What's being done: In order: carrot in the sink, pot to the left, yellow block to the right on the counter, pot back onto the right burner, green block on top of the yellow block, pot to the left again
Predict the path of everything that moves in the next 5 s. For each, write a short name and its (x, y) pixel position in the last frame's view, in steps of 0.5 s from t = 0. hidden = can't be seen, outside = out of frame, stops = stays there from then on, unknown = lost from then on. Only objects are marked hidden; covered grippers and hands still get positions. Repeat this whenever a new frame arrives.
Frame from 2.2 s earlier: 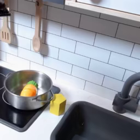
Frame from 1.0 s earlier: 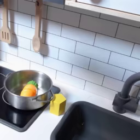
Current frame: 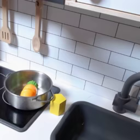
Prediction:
gripper: outside outside outside outside (13, 12) (5, 58) (4, 97) (0, 139) outside outside outside

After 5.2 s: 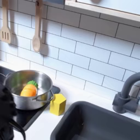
gripper: outside outside outside outside outside outside (21, 126) (37, 103) (50, 80) (64, 61) (72, 55)

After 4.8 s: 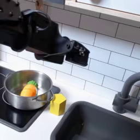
gripper: (69, 56) (75, 52) (74, 49) (78, 42) (76, 30) (83, 15) (82, 6) outside outside outside outside

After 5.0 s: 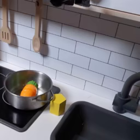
gripper: outside outside outside outside outside (71, 12) (68, 35) (51, 59) (40, 86) (33, 110) (22, 118)

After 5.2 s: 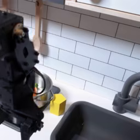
gripper: (18, 124) (11, 136) outside outside outside outside (12, 128) (20, 108) (28, 95) (30, 88) (29, 83)

